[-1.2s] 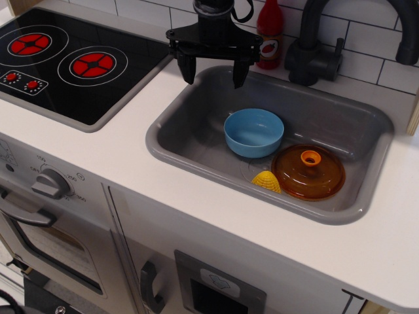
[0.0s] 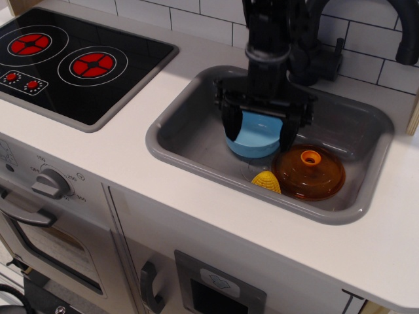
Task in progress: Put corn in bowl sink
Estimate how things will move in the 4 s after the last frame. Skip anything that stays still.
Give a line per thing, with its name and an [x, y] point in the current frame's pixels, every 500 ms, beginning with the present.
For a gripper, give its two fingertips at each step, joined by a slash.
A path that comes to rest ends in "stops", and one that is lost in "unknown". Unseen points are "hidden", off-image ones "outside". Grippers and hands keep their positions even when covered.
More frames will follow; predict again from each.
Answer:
yellow toy corn: [266, 186] [266, 186] [265, 180] [262, 167] [259, 153] [253, 129] [248, 105] [256, 119] [261, 130]
black robot gripper: [232, 139]/[284, 151] [240, 164]/[290, 178] [244, 173]/[291, 188] [243, 161]/[284, 171] [241, 148]/[276, 154] [236, 126]/[270, 130] [232, 104]/[264, 105] [232, 115]/[268, 116] [229, 122]/[274, 123]

